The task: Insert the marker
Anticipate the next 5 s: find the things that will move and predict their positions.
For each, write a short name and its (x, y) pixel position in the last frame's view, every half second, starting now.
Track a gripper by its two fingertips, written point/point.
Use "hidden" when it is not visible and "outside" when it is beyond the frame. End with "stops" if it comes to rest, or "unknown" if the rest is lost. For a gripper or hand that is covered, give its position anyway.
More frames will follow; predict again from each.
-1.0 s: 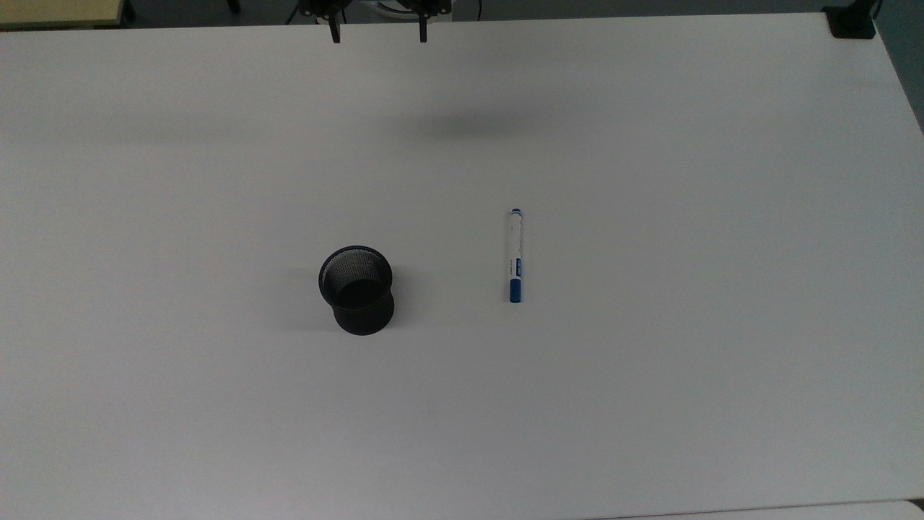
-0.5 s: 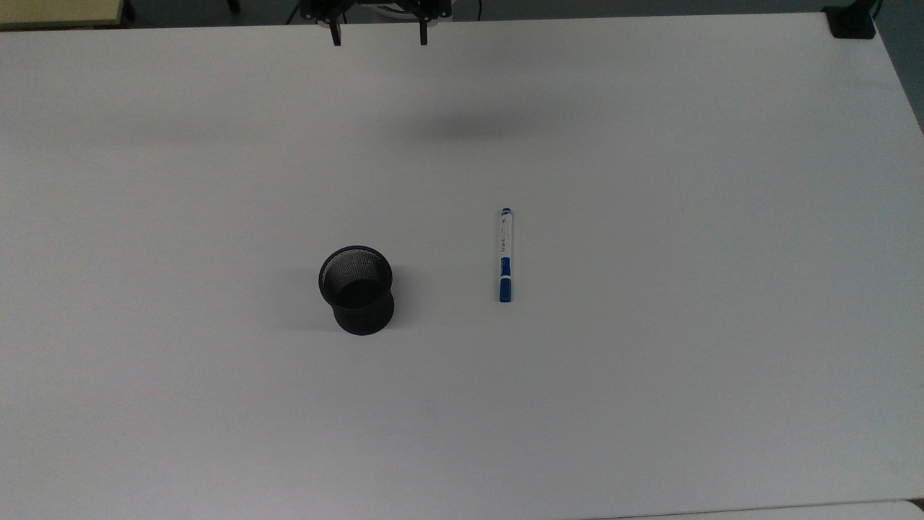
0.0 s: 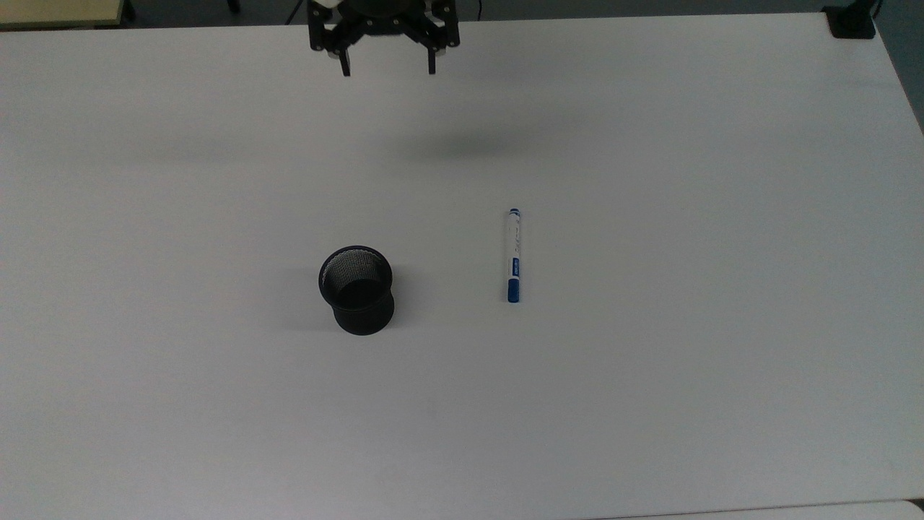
white marker with blue cap: (514, 256) (507, 256) (510, 256) (510, 256) (510, 256) (493, 260) (440, 262) (361, 257) (338, 276) (343, 292) (358, 295)
gripper: (352, 71)/(429, 69) (419, 167)/(489, 167) (445, 239)/(509, 248) (473, 278)/(527, 288) (503, 288)/(517, 290) (500, 298)/(512, 300) (431, 296)/(445, 300) (339, 285)/(353, 291) (312, 309)/(326, 315) (320, 327)/(333, 332) (308, 320)/(350, 336)

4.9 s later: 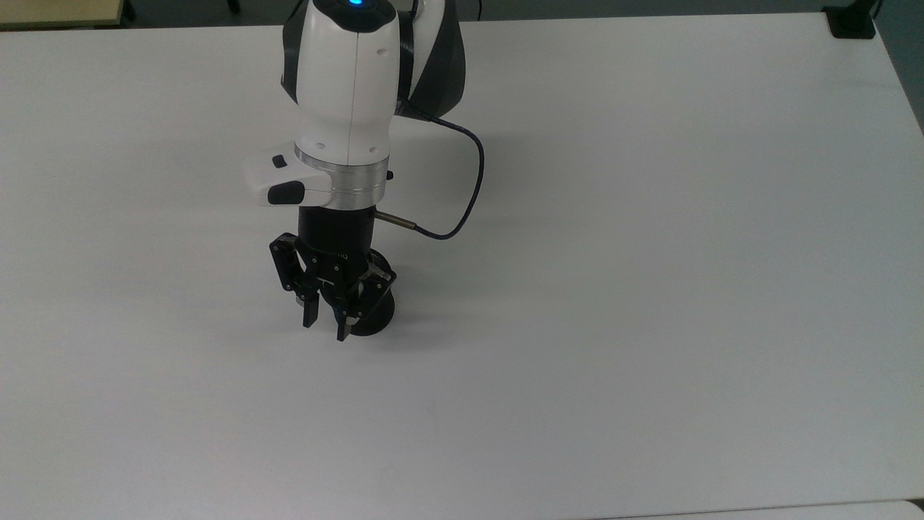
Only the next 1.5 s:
gripper: (312, 323)/(343, 335) (332, 283)/(402, 308) (378, 160)/(454, 176) (367, 93)/(444, 102)

